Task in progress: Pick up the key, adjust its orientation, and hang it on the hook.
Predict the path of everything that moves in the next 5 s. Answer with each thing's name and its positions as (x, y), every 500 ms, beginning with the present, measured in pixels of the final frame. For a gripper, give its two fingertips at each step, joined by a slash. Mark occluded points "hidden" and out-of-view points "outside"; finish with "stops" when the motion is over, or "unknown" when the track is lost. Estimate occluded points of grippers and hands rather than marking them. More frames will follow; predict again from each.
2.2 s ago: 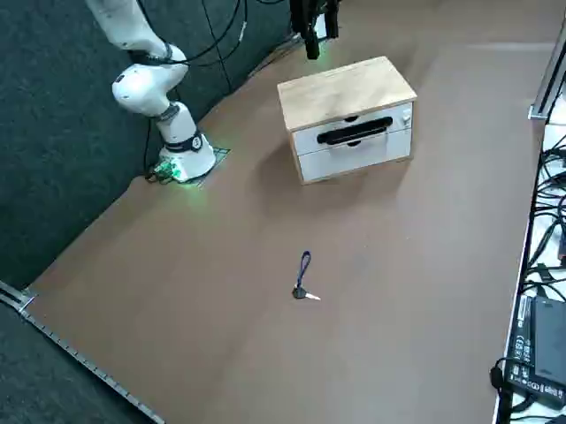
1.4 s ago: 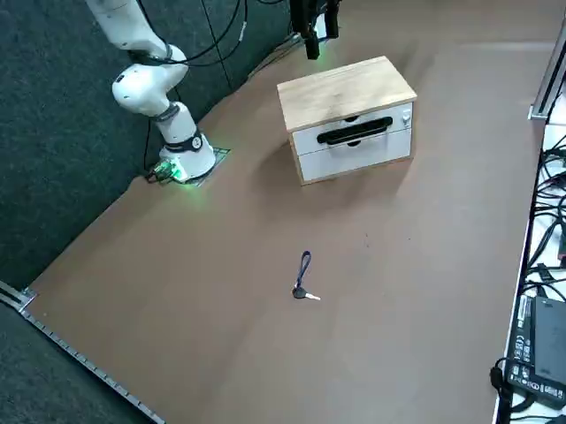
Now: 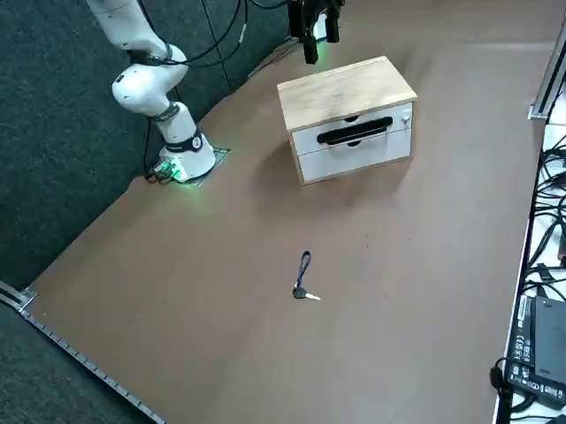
gripper: (311, 63)/(333, 43) (297, 90)/(334, 73) (280, 134)/(325, 126) (275, 156)/(319, 158) (286, 201)/(326, 209) (291, 236)/(326, 245) (291, 243)/(323, 252) (292, 252)/(324, 261) (293, 253)/(323, 262) (301, 258)/(316, 262) (303, 259)/(310, 261)

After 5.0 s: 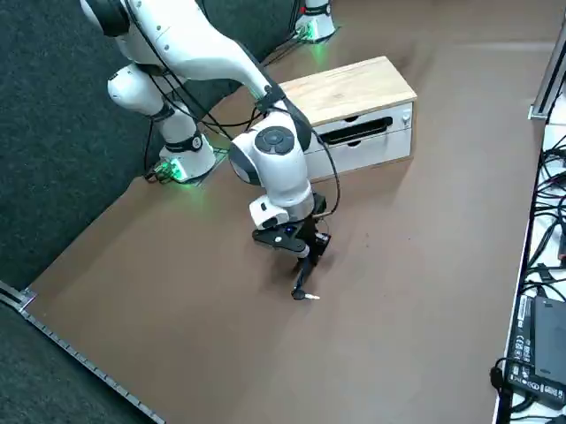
key with blue loop strap: (302, 279) (312, 262) (321, 246) (333, 232) (347, 220) (359, 199) (375, 179) (392, 162) (403, 145) (406, 136) (405, 135)
gripper: (303, 259)/(310, 261) (305, 254)/(307, 254) (314, 227)/(316, 227) (324, 209)/(326, 209) (331, 199)/(332, 199) (335, 189)/(336, 188) (349, 175)/(350, 174) (373, 163)/(373, 162) (386, 152)/(386, 151) (392, 145)/(391, 144) (392, 146)/(391, 145)

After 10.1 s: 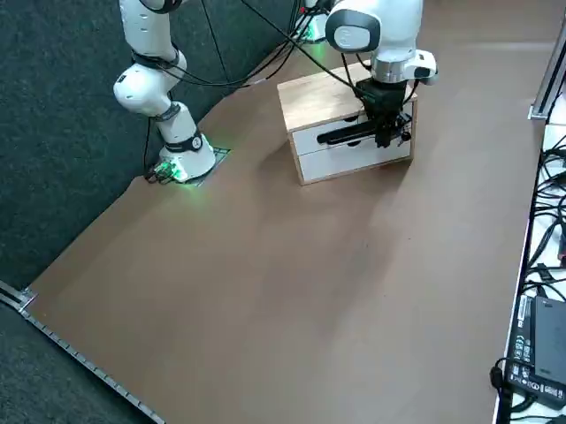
gripper: (382, 144)/(381, 144) (383, 145)/(381, 143) (393, 150)/(374, 138) (402, 144)/(376, 130) (408, 128)/(382, 113) (401, 109)/(383, 90) (379, 87)/(376, 64) (338, 55)/(356, 32) (322, 40)/(345, 18) (318, 47)/(341, 25) (312, 55)/(334, 33)

